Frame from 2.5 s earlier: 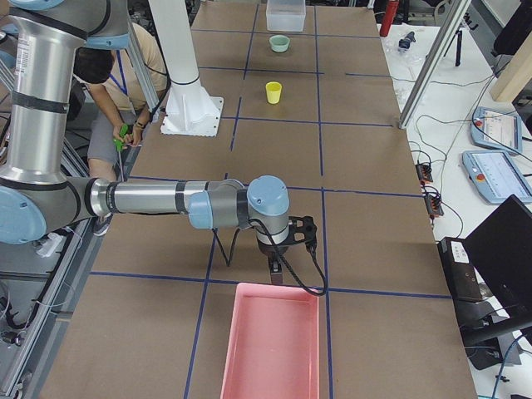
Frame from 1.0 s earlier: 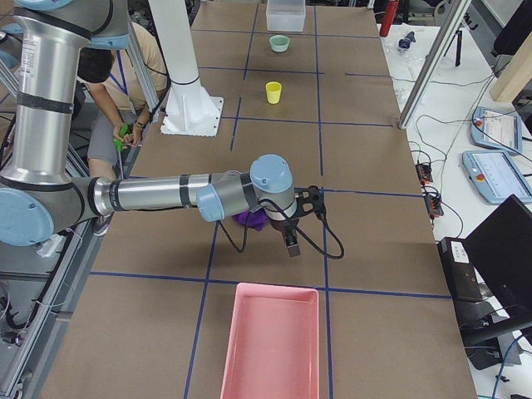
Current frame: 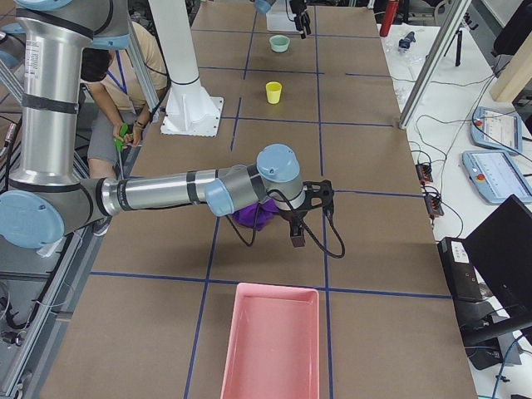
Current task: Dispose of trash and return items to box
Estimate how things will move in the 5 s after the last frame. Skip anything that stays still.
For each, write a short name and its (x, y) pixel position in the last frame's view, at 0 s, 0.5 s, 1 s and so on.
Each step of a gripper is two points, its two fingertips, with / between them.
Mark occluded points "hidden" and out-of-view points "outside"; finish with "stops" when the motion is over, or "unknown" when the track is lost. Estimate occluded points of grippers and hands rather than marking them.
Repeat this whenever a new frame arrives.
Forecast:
yellow cup: (274, 92) (274, 92) (274, 92) (276, 88) (285, 73) (293, 51) (297, 19) (296, 2) (290, 4) (281, 8) (274, 13)
robot's left gripper: (308, 38)/(303, 43) (289, 62)/(287, 68) (275, 80)/(277, 86) (272, 86)/(273, 90) (279, 79)/(279, 79) (300, 39)/(300, 39) (303, 4)/(303, 4) outside outside/(294, 0) (284, 10)/(284, 10) (278, 14)/(276, 14)
robot's right gripper: (300, 214)/(302, 242) (300, 213)/(304, 241) (300, 213)/(304, 240) (300, 213)/(304, 240) (300, 212)/(305, 240) (302, 206)/(311, 232) (301, 205)/(310, 230) (301, 206)/(310, 231) (301, 206)/(310, 231) (300, 207)/(309, 232) (300, 210)/(308, 235)

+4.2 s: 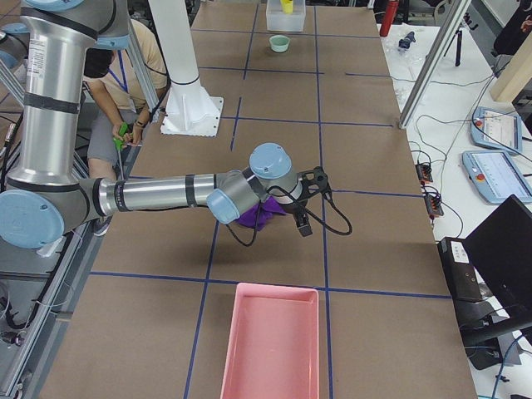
yellow cup: (287, 5) (277, 10) stops
purple cloth: (254, 209) (254, 209) (254, 209) (254, 209) (254, 209) (255, 210) (263, 222) (272, 234) (280, 249) (293, 285) (274, 349)
robot's left gripper: (290, 4)/(290, 5) (280, 13)/(280, 13) (279, 13)/(275, 15) (288, 6)/(280, 11) outside/(289, 4) outside/(296, 0) outside outside outside outside outside/(312, 3)
robot's right gripper: (301, 206)/(309, 231) (300, 208)/(308, 234) (300, 210)/(307, 236) (298, 201)/(305, 227) (283, 176)/(289, 198) (266, 186)/(275, 203) (258, 202)/(263, 213) (263, 218)/(264, 219) (284, 242)/(285, 243) (296, 278)/(297, 280) (280, 302)/(287, 312)

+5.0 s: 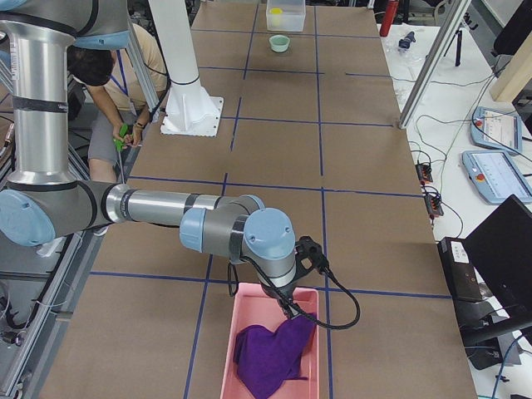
light green bowl: (279, 43) (279, 43) (279, 43) (279, 43) (277, 42) (277, 36) (284, 21) (292, 6) (295, 2) (295, 5) (294, 10)
robot's left gripper: outside/(312, 3) (309, 11)/(304, 17) (293, 30)/(288, 36) (286, 39)/(283, 45) (283, 44)/(283, 44) (279, 36)/(279, 36) (289, 13)/(289, 14) outside outside (300, 2)/(299, 2) (300, 2)/(296, 6)
robot's right gripper: (281, 296)/(288, 310) (291, 224)/(302, 252) (291, 200)/(300, 225) (291, 199)/(300, 224) (290, 200)/(300, 224) (290, 200)/(300, 225) (290, 201)/(300, 226) (289, 202)/(299, 227) (287, 203)/(297, 228) stops

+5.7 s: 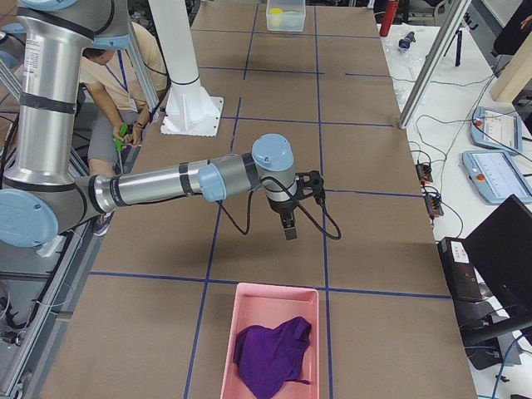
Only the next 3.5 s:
robot's right gripper: (287, 210)/(292, 236) (279, 215)/(281, 242) (277, 219)/(279, 246) (275, 223)/(276, 250) (273, 225)/(273, 252) stops

